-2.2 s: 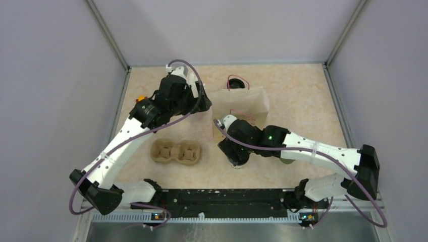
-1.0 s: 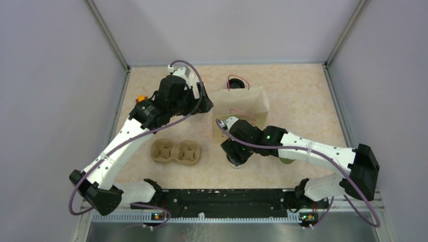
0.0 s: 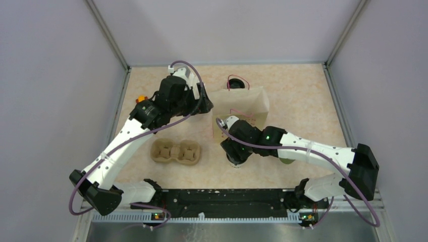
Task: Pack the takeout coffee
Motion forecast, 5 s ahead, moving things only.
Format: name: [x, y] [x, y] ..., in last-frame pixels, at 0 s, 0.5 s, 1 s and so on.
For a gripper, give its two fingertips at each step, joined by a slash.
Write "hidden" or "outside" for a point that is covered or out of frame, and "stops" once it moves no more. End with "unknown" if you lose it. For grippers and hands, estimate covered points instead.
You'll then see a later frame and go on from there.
paper bag with pink handles: [240, 113] [240, 113] [240, 113] [239, 115] [238, 116] [238, 116] [238, 117] [238, 119] stops
white coffee cup with black lid: [237, 158] [234, 156] [232, 154] [230, 129] [243, 97] [244, 95] [241, 105] [244, 115] hidden hidden hidden
robot's left gripper: [192, 108]/[212, 105] [192, 108]/[212, 105] [192, 108]/[211, 105] [196, 110]/[214, 107] [203, 103]/[217, 102] [212, 102]/[214, 102] [216, 101]/[217, 101] [210, 98]/[215, 100] [203, 108]/[214, 109] [204, 117]/[214, 118] [209, 112]/[211, 113]
robot's right gripper: [232, 157]/[244, 146] [231, 157]/[243, 146] [231, 155]/[243, 143] [228, 135]/[239, 121] [248, 97]/[266, 86] [247, 94]/[265, 81] [236, 113]/[249, 97] [244, 116]/[255, 100] [242, 135]/[250, 119] [236, 133]/[245, 117] [234, 136]/[241, 119]

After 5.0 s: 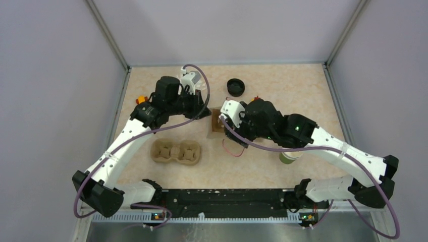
robot's left gripper: [209, 112]/[211, 113] [209, 110]/[217, 114] [202, 117]/[212, 120] [203, 118]/[210, 120] [208, 120]/[208, 120] [206, 123]/[210, 124] [202, 128]/[211, 130] [208, 128]/[210, 128] [210, 129]/[210, 129] stops
robot's right gripper: [233, 136]/[241, 119] [233, 130]/[237, 112] [231, 133]/[235, 115] [230, 134]/[234, 115] [229, 125]/[232, 107] [236, 137]/[236, 120] [232, 136]/[232, 118] [233, 136]/[234, 119] [241, 133]/[240, 116] stops

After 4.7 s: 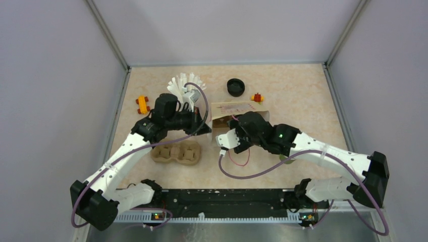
robot's right gripper: [243, 133]/[239, 118] [248, 133]/[245, 117] [247, 132]/[245, 116] [246, 131]/[244, 115] [246, 129]/[243, 113] [243, 127]/[240, 112] [242, 126]/[238, 111] [242, 127]/[238, 112] [245, 125]/[241, 110] stops

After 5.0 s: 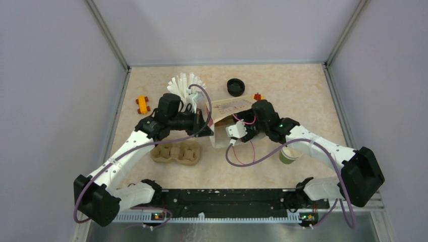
robot's right gripper: [246, 124]/[242, 110] [246, 126]/[242, 112] [248, 126]/[243, 112] [248, 124]/[244, 110] [249, 124]/[245, 110] [250, 126]/[246, 108] [252, 128]/[248, 110] [251, 124]/[248, 110] [252, 123]/[251, 113] [248, 116]/[247, 112] [247, 116]/[246, 112]

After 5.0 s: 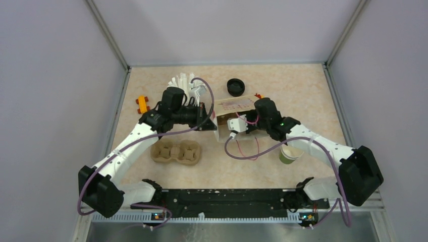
paper bag with pink handles: [240, 118] [240, 118] [240, 117] [239, 113] [234, 114] stops
white coffee cup with black lid: [247, 115] [247, 114] [247, 113] [245, 113] [241, 113] stops
robot's left gripper: [217, 128]/[217, 128] [216, 128]/[216, 128] [217, 127]/[217, 127] [218, 122]/[218, 122] [219, 122]/[219, 122] [210, 117]/[219, 114] [184, 86]/[204, 83] [186, 94]/[201, 92] [189, 103]/[197, 102] [190, 95]/[190, 95] [181, 84]/[181, 84]
robot's right gripper: [247, 116]/[246, 112] [248, 118]/[248, 114] [256, 121]/[255, 115] [256, 108]/[259, 99] [260, 93]/[267, 83] [259, 84]/[276, 74] [257, 86]/[279, 81] [262, 96]/[284, 90] [262, 97]/[283, 91] [258, 98]/[279, 92] [254, 95]/[274, 88]

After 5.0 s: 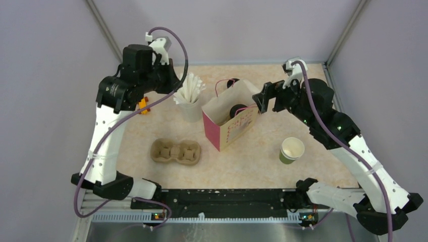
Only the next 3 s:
white wrapped straw: [184, 89] [196, 52] [213, 75] [228, 95] [229, 100] [226, 105] [222, 110]
robot's left gripper: [181, 84]/[181, 84] [183, 69]/[183, 69] [210, 92]/[210, 92] [212, 99]/[212, 99] [212, 97]/[219, 100] [189, 75]/[206, 79] [167, 82]/[187, 89]
robot's right gripper: [254, 95]/[274, 88] [254, 85]/[275, 79] [270, 81]/[292, 78] [273, 84]/[295, 81] [266, 90]/[288, 87] [264, 90]/[286, 89] [271, 85]/[294, 87]

